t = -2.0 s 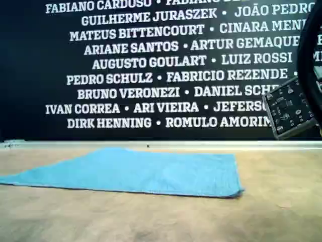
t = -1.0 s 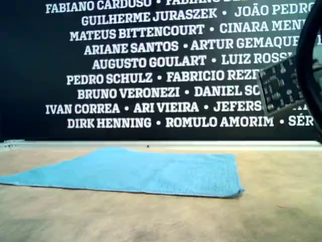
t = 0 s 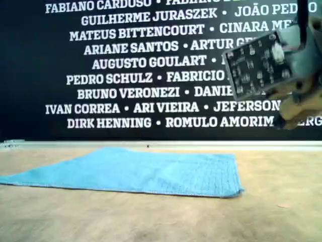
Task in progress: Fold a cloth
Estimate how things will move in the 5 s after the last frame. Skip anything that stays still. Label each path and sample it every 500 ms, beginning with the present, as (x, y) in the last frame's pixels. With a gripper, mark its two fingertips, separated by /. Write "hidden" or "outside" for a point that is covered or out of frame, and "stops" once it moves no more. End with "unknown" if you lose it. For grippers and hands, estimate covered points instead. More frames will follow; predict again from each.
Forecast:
left gripper: outside outside outside (0, 181)/(2, 169) (0, 183)/(2, 169) (0, 184)/(15, 171) (2, 185)/(18, 170) (2, 183)/(15, 172) (3, 182)/(13, 175) (3, 178)/(10, 173) (1, 169)/(5, 164)
right gripper: (274, 128)/(268, 99) (249, 161)/(237, 128) (249, 178)/(237, 151) (249, 195)/(237, 173) (245, 194)/(234, 174) (241, 202)/(229, 183) (233, 196)/(224, 178) (232, 191)/(224, 178) (230, 187)/(225, 178) (230, 179)/(227, 173) (234, 168)/(230, 162)

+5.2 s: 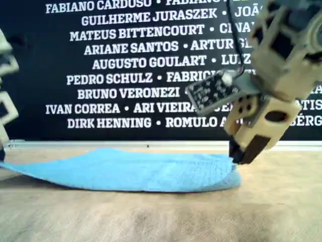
light blue cloth: (132, 172) (126, 174) (126, 174) (126, 174) (126, 174) (127, 177) (129, 172) (131, 161) (131, 154) (132, 154) (132, 161)
left gripper: (0, 165)/(3, 161) outside outside outside outside outside outside (29, 145)/(33, 141) (54, 135)/(58, 132) (60, 138)/(63, 135) (59, 148)/(63, 142)
right gripper: (236, 163)/(231, 158) (242, 157)/(237, 149) (244, 176)/(235, 159) (242, 186)/(233, 171) (236, 189)/(232, 185) (243, 201)/(240, 195) (235, 160)/(231, 156) (217, 130)/(215, 127) (209, 126)/(207, 123) (209, 134)/(206, 131) (205, 135)/(201, 130)

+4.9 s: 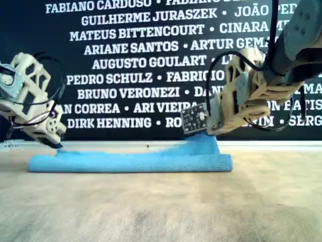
left gripper: (59, 148)/(63, 146) (58, 145)/(64, 127) (10, 76)/(20, 54) outside outside outside outside outside (40, 171)/(54, 145) (49, 171)/(62, 145) (56, 170)/(67, 146)
right gripper: (204, 135)/(201, 132) (210, 135)/(201, 124) (229, 69)/(223, 56) (257, 58)/(251, 40) (267, 92)/(263, 80) (273, 99)/(271, 94) (267, 104)/(264, 96) (249, 134)/(244, 120) (231, 164)/(224, 144) (224, 169)/(218, 149) (218, 169)/(212, 150)

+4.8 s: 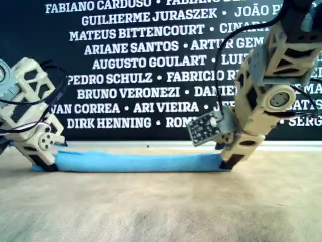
light blue cloth: (131, 162) (131, 162) (131, 162) (129, 164) (121, 167) (117, 169) (120, 174) (122, 178) (122, 179) stops
left gripper: (56, 170)/(67, 146) (55, 170)/(66, 146) (55, 170)/(63, 154) (50, 170)/(54, 159) (29, 172)/(33, 160) (22, 181)/(27, 167) (15, 186)/(21, 171) (9, 190)/(16, 174) outside outside outside
right gripper: (221, 169)/(216, 149) (212, 168)/(207, 151) (211, 169)/(208, 158) (213, 171)/(212, 163) (224, 170)/(221, 160) (226, 168)/(224, 157) (237, 176)/(233, 163) (247, 179)/(242, 162) (256, 158)/(246, 134) (265, 138)/(250, 105) (261, 131)/(256, 123)

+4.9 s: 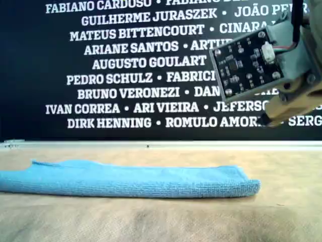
light blue cloth: (121, 180) (121, 180) (122, 181) (121, 180) (120, 178) (122, 176) (124, 170) (95, 169) (63, 171) (56, 173) (56, 175)
right gripper: (262, 126)/(258, 121) (258, 149)/(250, 130) (256, 181)/(245, 156) (253, 205)/(242, 182) (246, 190)/(238, 172) (243, 169)/(240, 159) (219, 133)/(216, 126) (126, 117)/(122, 112) (35, 131)/(31, 126) (40, 136)/(30, 120) (100, 111)/(92, 98)

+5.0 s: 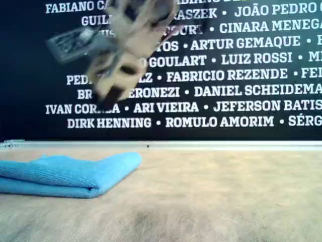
right gripper: (100, 111)/(92, 98) (164, 38)/(157, 28) (257, 54)/(253, 46) outside outside outside outside outside outside outside outside

